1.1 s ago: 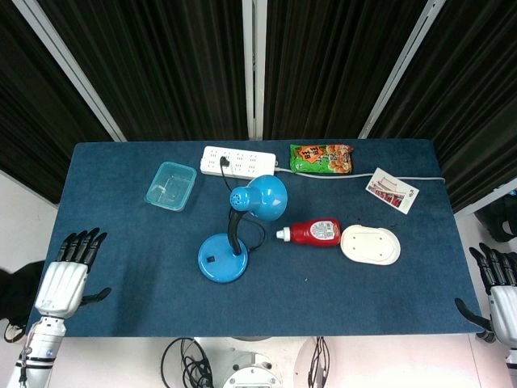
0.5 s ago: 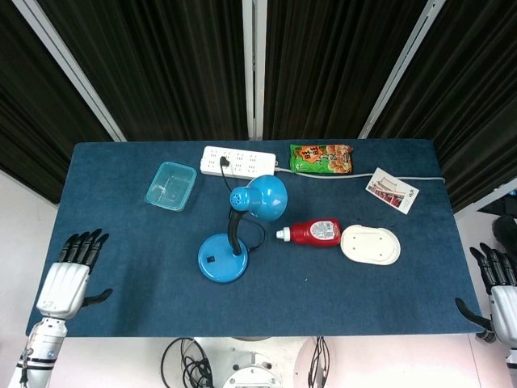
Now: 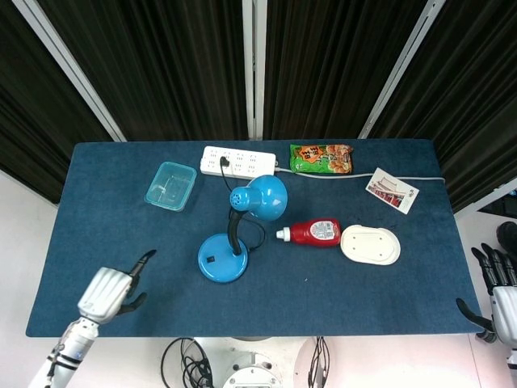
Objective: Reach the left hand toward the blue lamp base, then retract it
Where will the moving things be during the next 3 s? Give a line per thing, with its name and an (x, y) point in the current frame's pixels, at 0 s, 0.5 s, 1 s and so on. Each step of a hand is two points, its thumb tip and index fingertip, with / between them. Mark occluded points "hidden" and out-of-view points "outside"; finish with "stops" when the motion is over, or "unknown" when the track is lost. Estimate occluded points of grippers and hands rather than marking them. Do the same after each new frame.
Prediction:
left robot hand: (145, 294)/(155, 251) (182, 297)/(200, 262) (192, 293)/(213, 262) (191, 291)/(213, 259) (189, 292)/(212, 259) (184, 284)/(201, 248) (127, 281)/(127, 233)
right robot hand: (457, 300)/(472, 248) (457, 299)/(472, 248) (462, 299)/(478, 248) (465, 299)/(482, 248) (466, 300)/(483, 249) (467, 300)/(484, 249) (470, 299)/(487, 248)

